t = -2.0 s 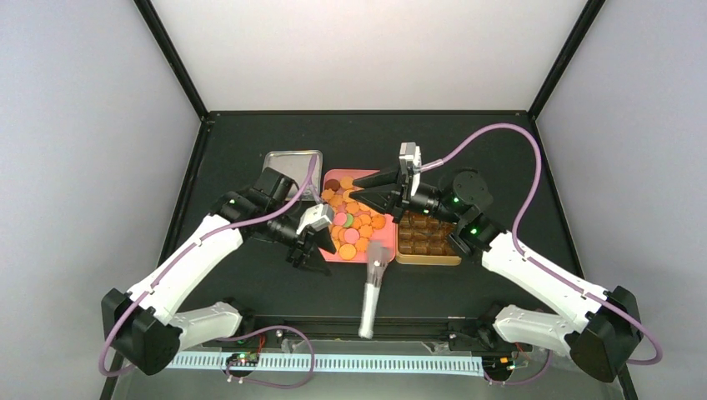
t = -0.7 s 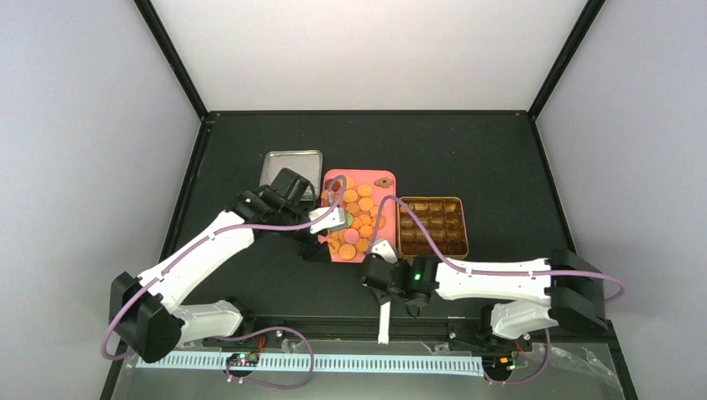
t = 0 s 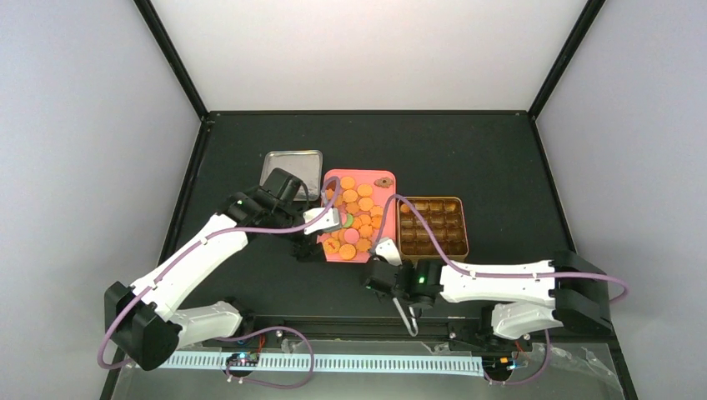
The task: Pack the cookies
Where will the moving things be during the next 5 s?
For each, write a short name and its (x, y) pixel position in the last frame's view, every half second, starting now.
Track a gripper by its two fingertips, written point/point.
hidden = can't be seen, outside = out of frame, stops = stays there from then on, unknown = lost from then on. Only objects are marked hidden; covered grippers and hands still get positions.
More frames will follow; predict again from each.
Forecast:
white-handled metal tongs: (395, 293) (394, 293) (394, 293) (396, 290) (398, 286) (366, 275) (348, 272) (347, 271) (352, 254) (359, 235) (367, 226)
robot's left gripper: (336, 227)/(337, 253) (342, 235)/(338, 263) (343, 236)/(338, 264) (339, 238)/(335, 266) (340, 239)/(335, 267) (339, 252)/(325, 280) (330, 259)/(318, 274) (326, 263)/(326, 263) (336, 254)/(336, 254) (346, 249)/(346, 249) (347, 238)/(347, 238)
robot's right gripper: (380, 271)/(382, 270) (387, 254)/(387, 254) (379, 271)/(401, 261) (387, 281)/(397, 275) (391, 273)/(396, 270) (357, 251)/(360, 249) (339, 254)/(341, 252) (333, 255)/(336, 253) (343, 228)/(359, 217) (390, 200)/(412, 186) (407, 205)/(420, 193)

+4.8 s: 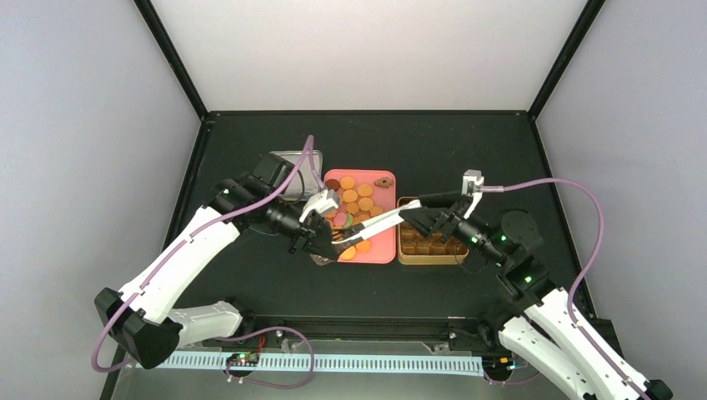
white-handled metal tongs: (365, 231) (371, 216) (374, 209) (374, 207) (374, 205) (375, 201) (368, 202) (334, 212) stops
robot's left gripper: (346, 244)/(346, 244) (351, 233)/(351, 233) (352, 229)/(352, 229) (352, 226)/(352, 226) (352, 228)/(351, 231) (347, 205)/(348, 225) (291, 173)/(307, 195) (270, 193)/(290, 214) (310, 202)/(325, 224) (326, 187)/(340, 202) (315, 197)/(331, 206)
robot's right gripper: (408, 197)/(424, 185) (390, 199)/(395, 184) (374, 193)/(374, 182) (373, 194)/(371, 186) (370, 194)/(369, 188) (371, 190)/(374, 183) (363, 195)/(370, 190) (368, 200)/(373, 197) (374, 202)/(384, 197) (377, 202)/(394, 195) (377, 202)/(394, 196)

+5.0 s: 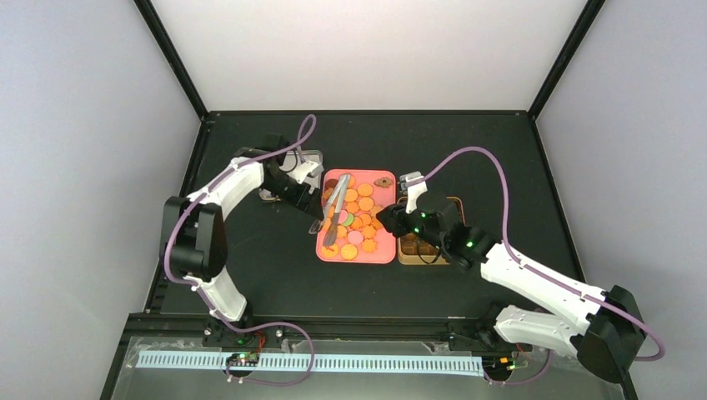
white-handled metal tongs: (334, 210) (335, 210) (337, 210) (344, 210) (362, 213) (366, 217) (368, 218) (368, 217) (370, 218) (373, 220) (366, 215)
gold cookie tin with brown compartments: (431, 230) (431, 230) (431, 230) (431, 230) (431, 230) (431, 230) (431, 230) (431, 230) (436, 233) (451, 246) (463, 257)
green round cookie: (347, 220) (347, 220) (347, 220) (347, 220) hidden hidden (354, 223) (355, 223) hidden hidden (359, 229)
robot's left gripper: (315, 198)/(331, 206) (328, 220)/(335, 221) (332, 218)/(335, 218) (337, 217)/(338, 217) (341, 221)/(341, 221) (346, 227)/(349, 229) (352, 231)/(355, 238) (358, 231)/(362, 246) (357, 234)/(359, 242) (358, 239)/(358, 239) (354, 216)/(354, 216)
robot's right gripper: (377, 202)/(393, 196) (371, 205)/(387, 199) (366, 204)/(380, 199) (367, 214)/(368, 206) (376, 200)/(374, 204) (379, 193)/(376, 202) (375, 199)/(380, 206) (391, 200)/(405, 197) (400, 207)/(415, 199) (398, 209)/(415, 200) (402, 201)/(428, 199)

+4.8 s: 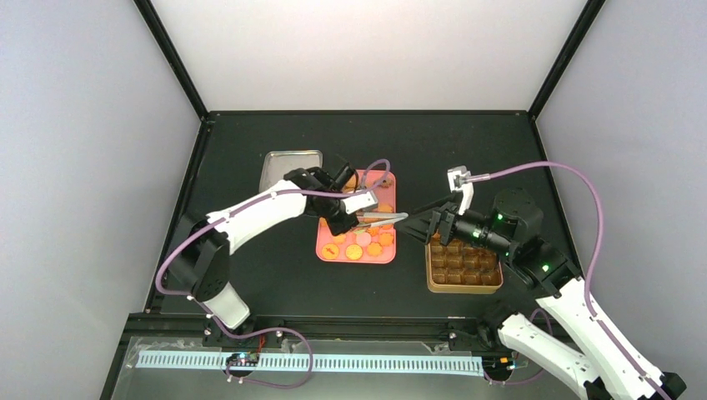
white-handled metal tongs: (370, 220) (358, 204) (347, 199) (337, 197) (333, 205) (342, 192) (351, 171) (358, 164) (363, 162) (358, 163) (353, 172)
gold cookie tin with brown compartments: (463, 257) (463, 257) (456, 248) (446, 234) (435, 220) stops
robot's left gripper: (360, 223)/(360, 223) (346, 198)/(346, 198) (334, 192)/(334, 192) (323, 188)/(323, 188) (319, 196)/(319, 196) (319, 183)/(319, 183) (315, 161)/(315, 161) (322, 162)/(322, 162) (323, 162)/(323, 162) (324, 169)/(324, 169) (326, 181)/(326, 182)
robot's right gripper: (399, 207)/(417, 197) (417, 227)/(440, 229) (420, 236)/(433, 237) (414, 224)/(415, 224) (397, 202)/(405, 202) (388, 172)/(416, 178) (401, 186)/(413, 189) (383, 160)/(383, 152) (377, 143)/(374, 137) (368, 136)/(366, 135) (357, 141)/(356, 141)

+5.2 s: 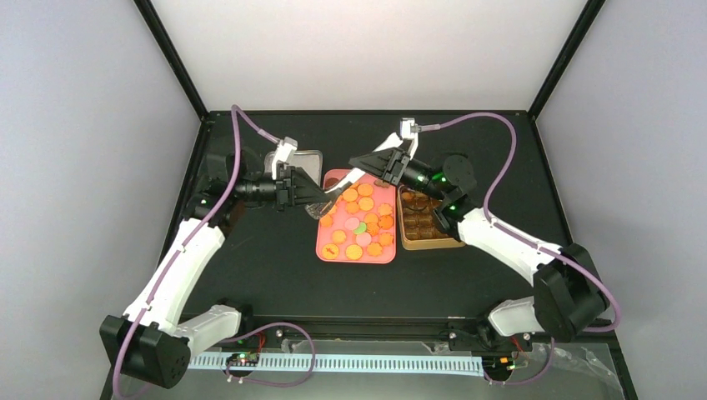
white-handled metal tongs: (352, 177) (350, 185) (349, 187) (350, 183) (349, 183) (348, 188) (347, 192) (347, 192) (352, 189) (365, 201) hidden
robot's left gripper: (327, 183)/(327, 186) (339, 199)/(338, 205) (339, 207)/(339, 207) (339, 204)/(339, 204) (338, 205)/(338, 205) (336, 210)/(336, 210) (335, 214)/(335, 214) (334, 214)/(334, 214) (335, 208)/(333, 221) (298, 171)/(309, 190) (269, 182)/(287, 197)
robot's right gripper: (355, 146)/(356, 145) (349, 155)/(350, 154) (347, 159)/(349, 154) (362, 169)/(366, 160) (349, 169)/(348, 163) (350, 165)/(347, 159) (349, 167)/(347, 162) (350, 167)/(348, 164) (352, 167)/(352, 164) (361, 183)/(364, 179) (369, 215)/(373, 212)

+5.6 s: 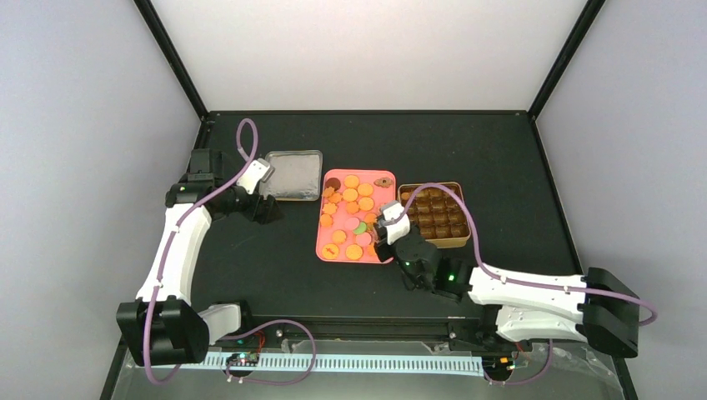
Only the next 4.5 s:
robot's right gripper: (373, 214)/(379, 211) (367, 186)/(374, 183) (371, 179)/(383, 176) (372, 177)/(384, 173) (373, 181)/(384, 178) (378, 180)/(384, 178) (379, 170)/(385, 169) (420, 147)/(426, 146) (422, 153)/(428, 153) (422, 154)/(430, 153)

